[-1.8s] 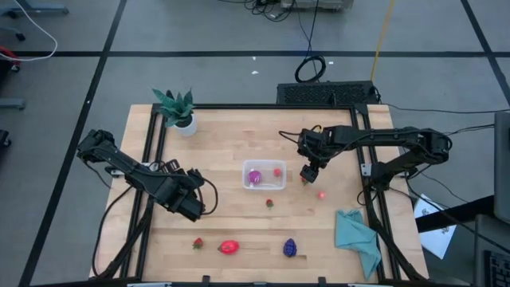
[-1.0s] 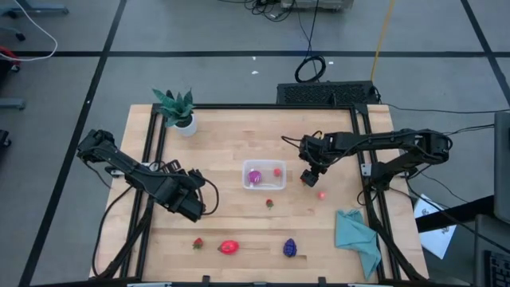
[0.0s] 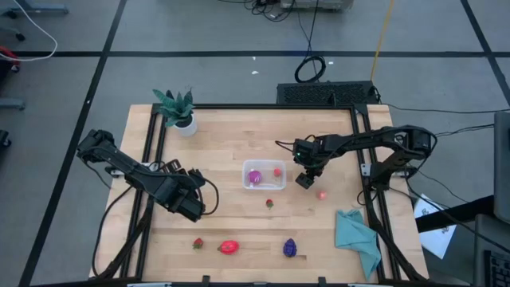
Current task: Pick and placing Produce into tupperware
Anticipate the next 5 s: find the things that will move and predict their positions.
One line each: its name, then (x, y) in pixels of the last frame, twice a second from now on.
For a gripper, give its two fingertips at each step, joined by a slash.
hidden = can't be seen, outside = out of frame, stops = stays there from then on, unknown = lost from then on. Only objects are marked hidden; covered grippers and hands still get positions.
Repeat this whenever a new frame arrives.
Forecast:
robot's left gripper: (188, 177)/(193, 188) (188, 178)/(193, 188) (188, 178)/(194, 188) (188, 178)/(194, 188) (189, 178)/(194, 189) (189, 178)/(195, 189) (190, 177)/(195, 188) (190, 176)/(195, 187) (188, 171)/(192, 182) stops
robot's right gripper: (302, 186)/(307, 179) (302, 185)/(307, 180) (299, 183)/(303, 178) (299, 183)/(303, 178) (300, 183)/(303, 178) (299, 182)/(302, 178) (300, 183)/(303, 179) (298, 181)/(301, 176) (288, 176)/(291, 171) (275, 171)/(276, 166) (269, 173)/(271, 168)

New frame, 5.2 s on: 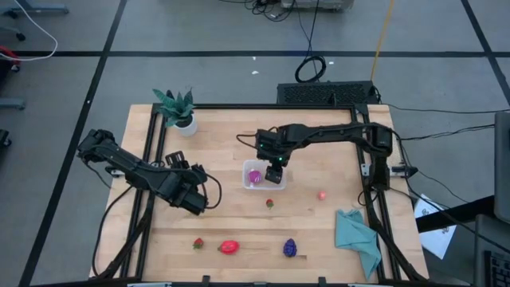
robot's right gripper: (270, 176)/(272, 170) (269, 176)/(271, 170) (271, 177)/(272, 172) (270, 178)/(272, 172) (270, 178)/(272, 173) (268, 179)/(270, 170) (270, 172)/(272, 163) (314, 180)/(319, 171) (320, 193)/(325, 184) (319, 197)/(324, 188) (322, 197)/(327, 188)

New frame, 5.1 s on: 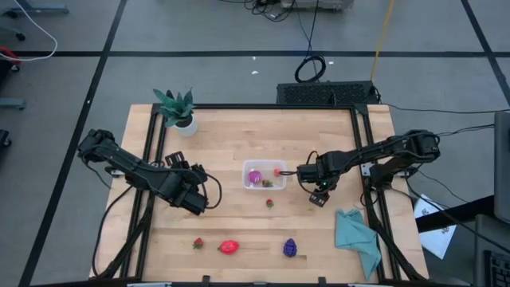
robot's right gripper: (322, 197)/(328, 188) (326, 198)/(332, 189) (324, 198)/(329, 190) (323, 198)/(328, 190) (324, 197)/(328, 190) (320, 194)/(323, 189) (297, 187)/(299, 182) (277, 173)/(278, 167) (274, 173)/(276, 167) (271, 175)/(272, 170) (271, 178)/(272, 172)

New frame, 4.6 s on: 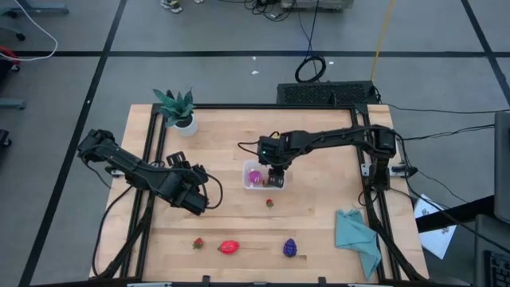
robot's left gripper: (190, 168)/(195, 179) (191, 168)/(195, 179) (192, 169)/(196, 180) (192, 169)/(196, 180) (192, 169)/(196, 180) (192, 169)/(196, 180) (192, 169)/(196, 180) (193, 170)/(197, 181) (203, 189)/(206, 201) (216, 221)/(216, 234) (222, 229)/(222, 241)
robot's right gripper: (271, 176)/(272, 170) (271, 177)/(272, 171) (271, 177)/(272, 171) (271, 177)/(272, 172) (271, 177)/(272, 172) (270, 179)/(272, 172) (268, 178)/(270, 171) (273, 192)/(273, 184) (280, 220)/(280, 212) (278, 229)/(277, 220) (278, 230)/(278, 220)

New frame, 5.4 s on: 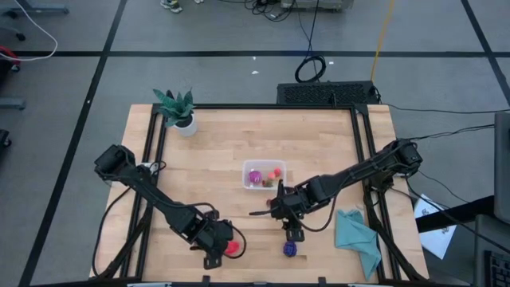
large red strawberry: (229, 247) (229, 247) (229, 247) hidden hidden hidden hidden (236, 224) (248, 184) (260, 167) (267, 170)
robot's left gripper: (223, 238)/(224, 253) (224, 237)/(226, 255) (226, 238)/(228, 256) (228, 238)/(229, 255) (229, 238)/(230, 255) (231, 242)/(231, 255) (233, 239)/(233, 252) (236, 220)/(236, 233) (247, 175)/(248, 188) (262, 159)/(262, 171) (269, 164)/(269, 176)
robot's right gripper: (282, 227)/(282, 218) (283, 226)/(282, 217) (282, 227)/(281, 217) (280, 227)/(279, 218) (280, 227)/(279, 218) (280, 227)/(279, 218) (280, 227)/(279, 218) (284, 218)/(283, 209) (291, 207)/(291, 198) (297, 202)/(297, 193) (304, 201)/(304, 192)

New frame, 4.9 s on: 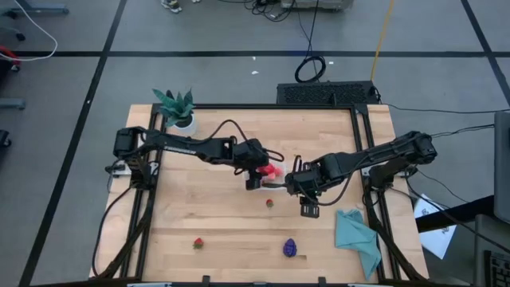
robot's left gripper: (267, 163)/(268, 175) (270, 169)/(271, 181) (269, 169)/(269, 181) (269, 169)/(270, 181) (270, 167)/(271, 182) (265, 153)/(266, 170) (225, 174)/(227, 192) (203, 218)/(206, 236) (198, 222)/(206, 234) (196, 231)/(207, 240) (192, 239)/(203, 248)

